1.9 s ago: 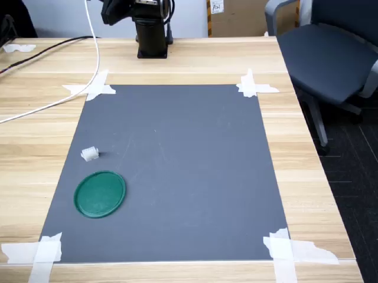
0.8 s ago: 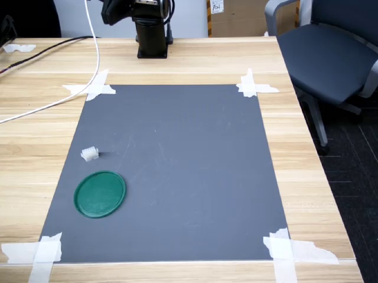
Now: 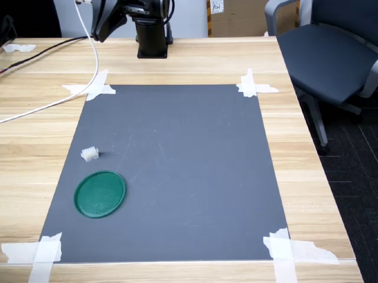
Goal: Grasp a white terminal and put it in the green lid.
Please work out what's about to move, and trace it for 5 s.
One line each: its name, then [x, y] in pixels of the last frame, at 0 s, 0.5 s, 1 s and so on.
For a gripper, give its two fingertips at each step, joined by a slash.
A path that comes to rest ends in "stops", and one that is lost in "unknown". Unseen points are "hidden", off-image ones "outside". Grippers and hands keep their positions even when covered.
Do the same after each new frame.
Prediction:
gripper: [100, 40]/[100, 40] [89, 50]/[89, 50] [70, 63]/[70, 63] [90, 87]/[90, 87] [98, 107]/[98, 107] [96, 111]/[96, 111] [96, 106]/[96, 106] [102, 109]/[102, 109] [75, 120]/[63, 120] [99, 119]/[77, 126] [102, 127]/[70, 138]

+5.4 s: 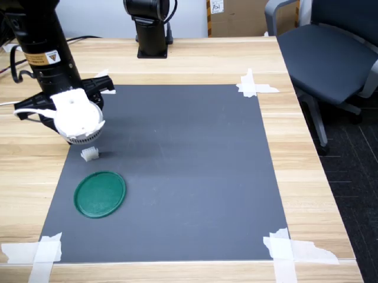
white terminal block: [90, 154] hidden hidden hidden hidden hidden hidden hidden hidden [94, 185] [94, 185]
gripper: [102, 130]/[71, 143] [103, 140]/[74, 153] [104, 149]/[77, 163] [101, 152]/[85, 160] [92, 148]/[74, 156] [91, 155]/[70, 164] [95, 173]/[77, 182] [100, 177]/[82, 187] [112, 174]/[82, 192] [95, 156]/[67, 168] [74, 121]/[73, 121]

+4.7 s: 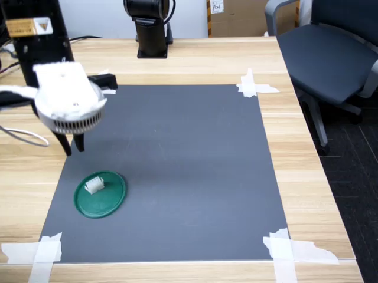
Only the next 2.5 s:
gripper: [78, 148]/[72, 150] [86, 102]/[86, 102] [79, 24]/[79, 24] [86, 5]/[85, 5] [102, 22]/[102, 22] [114, 23]/[114, 23]

